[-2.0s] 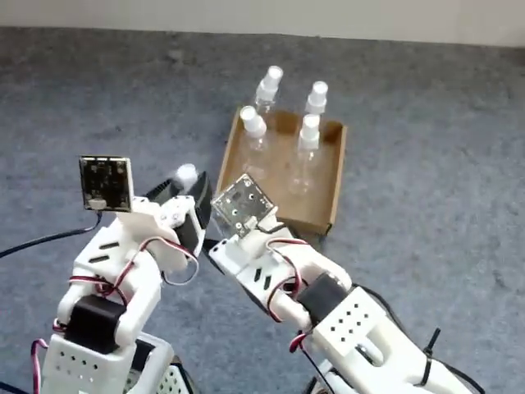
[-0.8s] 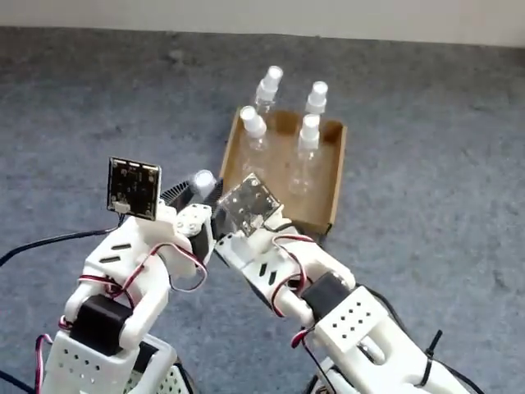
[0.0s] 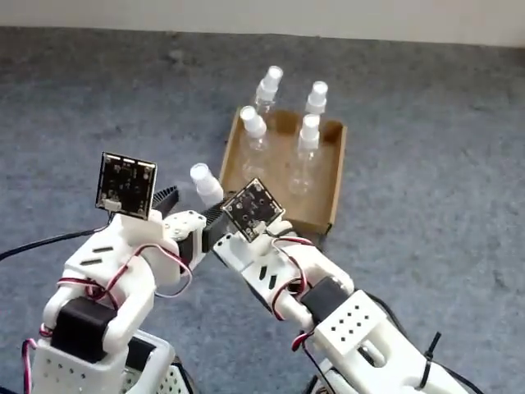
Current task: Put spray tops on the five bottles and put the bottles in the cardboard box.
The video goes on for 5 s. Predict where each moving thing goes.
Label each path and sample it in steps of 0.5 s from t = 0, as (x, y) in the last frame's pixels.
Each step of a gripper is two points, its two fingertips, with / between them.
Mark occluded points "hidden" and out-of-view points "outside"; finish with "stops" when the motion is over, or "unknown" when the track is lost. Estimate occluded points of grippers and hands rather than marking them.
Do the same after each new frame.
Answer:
clear spray bottle with white top: (218, 209) (218, 209) (219, 211) (230, 197) (226, 163) (206, 130) (215, 141) (238, 148) (243, 151) (243, 155) (244, 158)
left gripper: (176, 187)/(233, 195) (112, 176)/(156, 164) (150, 162)/(188, 153) (140, 168)/(175, 161) (147, 183)/(188, 179) (169, 202)/(222, 203) (175, 205)/(228, 206) (157, 196)/(201, 193) (126, 184)/(158, 179) stops
right gripper: (199, 220)/(235, 200) (199, 219)/(235, 200) (200, 222)/(235, 203) (210, 209)/(247, 191) (206, 178)/(245, 161) (188, 152)/(228, 131) (192, 158)/(232, 138) (211, 151)/(252, 137) (220, 152)/(258, 139) (220, 159)/(258, 145) (220, 167)/(258, 151)

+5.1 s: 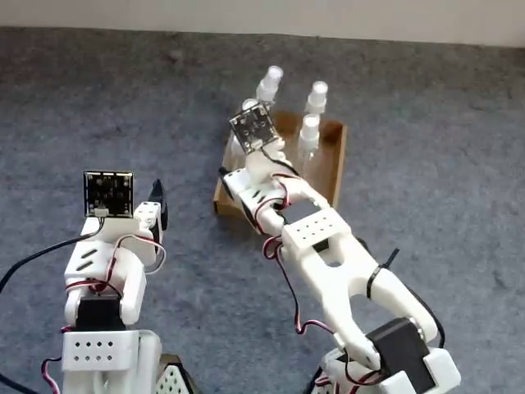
clear spray bottle with white top: (244, 159) (247, 163) (250, 166) (252, 168) (255, 170) (257, 171) (257, 171) stops
left gripper: (126, 184)/(158, 179) (126, 184)/(158, 179) (126, 184)/(158, 179) (126, 184)/(158, 179) (126, 184)/(158, 179) (126, 184)/(158, 179) (126, 184)/(158, 179) (126, 184)/(158, 179) (126, 184)/(158, 179) (126, 184)/(158, 179) (111, 186)/(144, 181)
right gripper: (220, 168)/(258, 153) (224, 169)/(261, 154) (228, 170)/(265, 156) (230, 173)/(269, 157) (233, 178)/(286, 155) (232, 174)/(292, 148) (231, 168)/(294, 140) (227, 144)/(294, 110) (234, 134)/(300, 102) (285, 171)/(349, 148) (317, 240)/(358, 226)

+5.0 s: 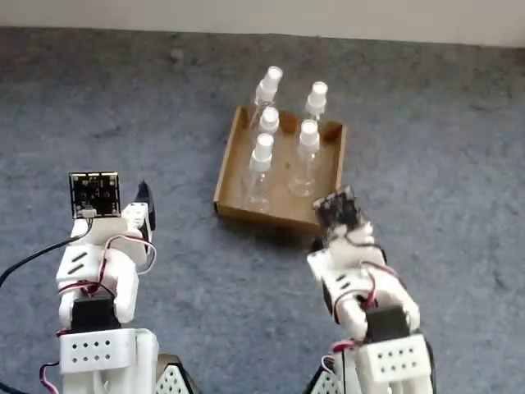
left gripper: (111, 186)/(144, 181) (112, 192)/(144, 188) (137, 222)/(168, 221) (150, 277)/(175, 277) stops
right gripper: (317, 240)/(358, 226) (312, 252)/(348, 244) (339, 253)/(369, 248) (345, 279)/(371, 276) stops

